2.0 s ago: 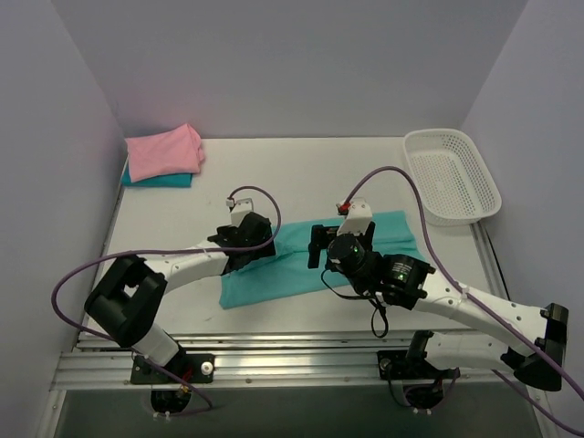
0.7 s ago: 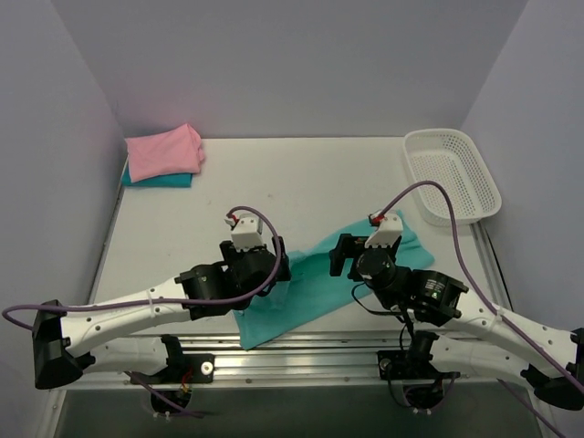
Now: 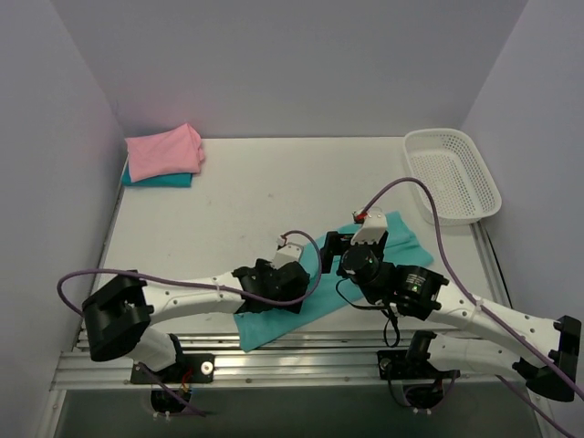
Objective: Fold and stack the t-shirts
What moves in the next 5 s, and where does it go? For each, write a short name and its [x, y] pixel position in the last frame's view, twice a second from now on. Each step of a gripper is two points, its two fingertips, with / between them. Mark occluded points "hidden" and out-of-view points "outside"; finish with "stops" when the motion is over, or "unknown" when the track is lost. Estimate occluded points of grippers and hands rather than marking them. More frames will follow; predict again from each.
turquoise t-shirt: [328, 277] [327, 275] [325, 274] [321, 276] [316, 278] stops
robot's left gripper: [266, 290]/[295, 299] [260, 286]/[289, 291] [246, 279]/[278, 282] [238, 284]/[270, 286] [238, 274]/[270, 275] [237, 276]/[269, 278] [235, 272]/[266, 269] [230, 276]/[261, 274] [224, 277]/[256, 275] [220, 284]/[251, 279] [221, 292]/[250, 286]
robot's right gripper: [321, 250]/[353, 249] [314, 255]/[341, 254] [296, 266]/[303, 266] [289, 274]/[296, 273] [292, 294]/[298, 294] [270, 306]/[302, 300] [278, 283]/[308, 281] [267, 271]/[297, 268] [262, 270]/[290, 267] [265, 289]/[290, 285] [278, 280]/[291, 279]

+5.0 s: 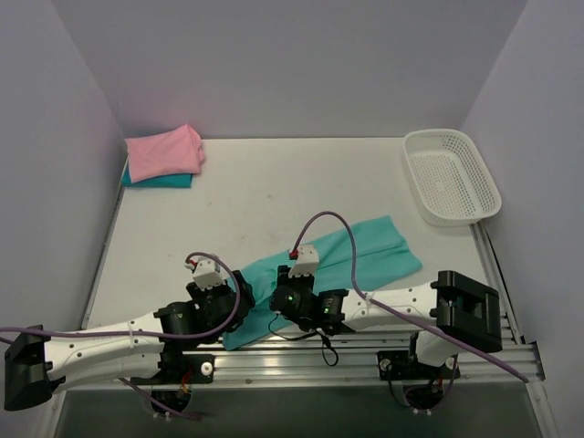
turquoise t-shirt: [316, 280] [314, 283] [312, 287] [311, 287] [313, 286] [314, 286] [314, 284] [315, 274] [312, 244] [315, 217] [306, 205]
robot's left gripper: [221, 292]/[250, 285] [221, 290]/[249, 282] [219, 289]/[247, 282] [215, 289]/[243, 282] [216, 289]/[245, 283] [238, 293]/[257, 288] [258, 292]/[263, 291] [260, 279]/[260, 279] [257, 236]/[257, 236] [263, 184]/[263, 184] [246, 133]/[268, 124]
robot's right gripper: [279, 279]/[291, 278] [278, 279]/[282, 279] [283, 287]/[285, 287] [298, 300]/[300, 300] [283, 300]/[311, 297] [292, 286]/[322, 285] [302, 287]/[332, 287] [313, 283]/[341, 284] [324, 275]/[354, 276] [337, 255]/[370, 258] [344, 242]/[381, 247]

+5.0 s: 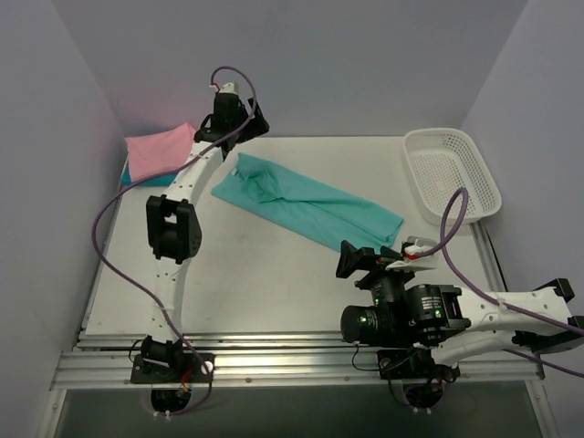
turquoise t-shirt: [305, 204] [305, 204] [305, 204] [305, 204] [306, 202] [295, 204] [274, 219] [254, 239] stops
robot's left gripper: [246, 136]/[269, 127] [308, 235]/[333, 231] [347, 259]/[372, 252] [361, 257]/[382, 250] [369, 254]/[369, 254] [337, 259]/[337, 259] [277, 284]/[277, 284] [227, 293]/[232, 289] [218, 309]/[236, 298] [216, 307]/[237, 295] [204, 288]/[227, 275]
robot's right gripper: [344, 241]/[381, 247] [347, 239]/[384, 245] [346, 239]/[383, 245] [351, 238]/[387, 245] [351, 238]/[388, 245] [352, 239]/[388, 245] [338, 244]/[374, 249] [295, 281]/[333, 279] [279, 317]/[312, 310] [259, 326]/[290, 319] [255, 325]/[286, 319]

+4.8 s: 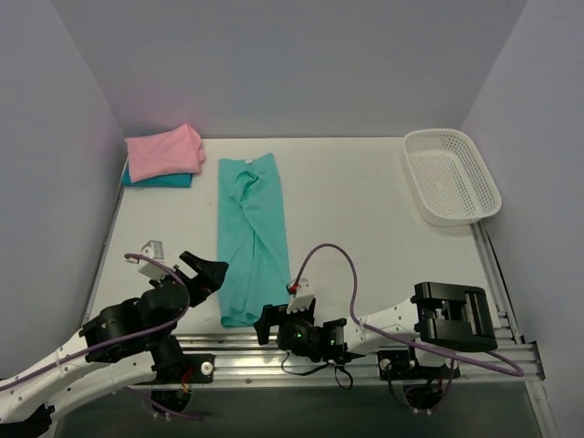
turquoise t-shirt: [253, 241] [253, 241] [253, 241] [253, 241] [255, 243] [257, 244] [252, 233] [248, 222] [248, 219] stops
robot's left gripper: [204, 278]/[226, 264] [207, 312]/[233, 301] [220, 315]/[244, 303] [223, 315]/[246, 301] [229, 314]/[245, 303] [240, 313]/[240, 313] [236, 303]/[236, 303] [217, 246]/[217, 246] [210, 231]/[210, 231] [227, 226]/[227, 226] [224, 224]/[233, 216]
robot's right gripper: [255, 325]/[286, 319] [272, 324]/[291, 321] [281, 321]/[298, 318] [272, 313]/[286, 310] [287, 315]/[290, 314] [290, 313]/[292, 312] [281, 296]/[284, 296] [281, 233]/[284, 233] [268, 220]/[271, 220] [273, 218]/[276, 218] [270, 211]/[282, 212]

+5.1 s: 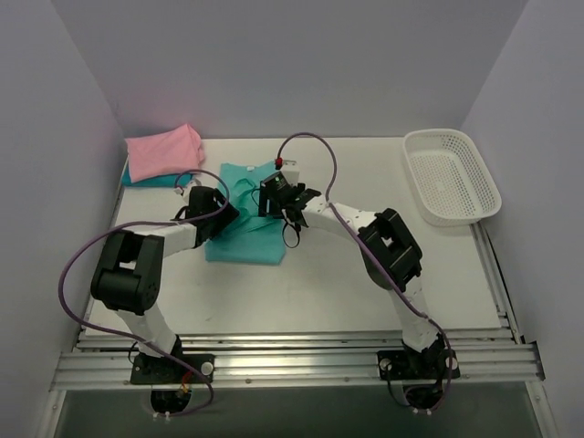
turquoise t-shirt: [247, 215] [245, 207] [244, 186] stops
robot's left gripper: [221, 226]/[238, 213] [220, 209]/[238, 192] [230, 170]/[244, 152] [238, 182]/[252, 166] [231, 182]/[245, 165] [231, 183]/[244, 166] [225, 174]/[239, 157] [222, 179]/[237, 162] [209, 176]/[228, 161] stops
robot's right gripper: [265, 209]/[288, 210] [257, 188]/[287, 190] [254, 175]/[285, 177] [259, 169]/[263, 170] [234, 196]/[236, 196] [238, 202]/[239, 202] [240, 199]/[242, 199] [245, 187]/[247, 187] [267, 151]/[269, 152] [224, 172]/[248, 176] [221, 164]/[245, 168]

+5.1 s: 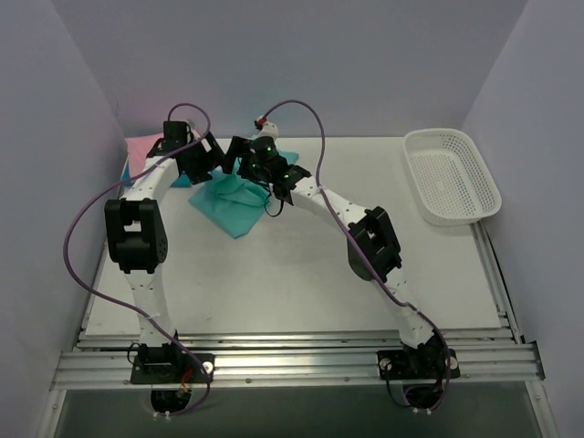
robot's left gripper: [212, 177]/[231, 164] [211, 181]/[230, 167] [212, 182]/[231, 168] [213, 180]/[231, 166] [214, 177]/[232, 163] [214, 172]/[232, 158] [203, 167]/[222, 153] [194, 177]/[214, 161] stops
robot's right gripper: [222, 163]/[245, 167] [218, 164]/[236, 167] [220, 167]/[238, 171] [231, 183]/[251, 186] [229, 178]/[248, 181] [248, 176]/[250, 177] [238, 169]/[265, 173] [233, 154]/[264, 158] [227, 202]/[252, 203] [235, 201]/[258, 202] [237, 185]/[260, 187]

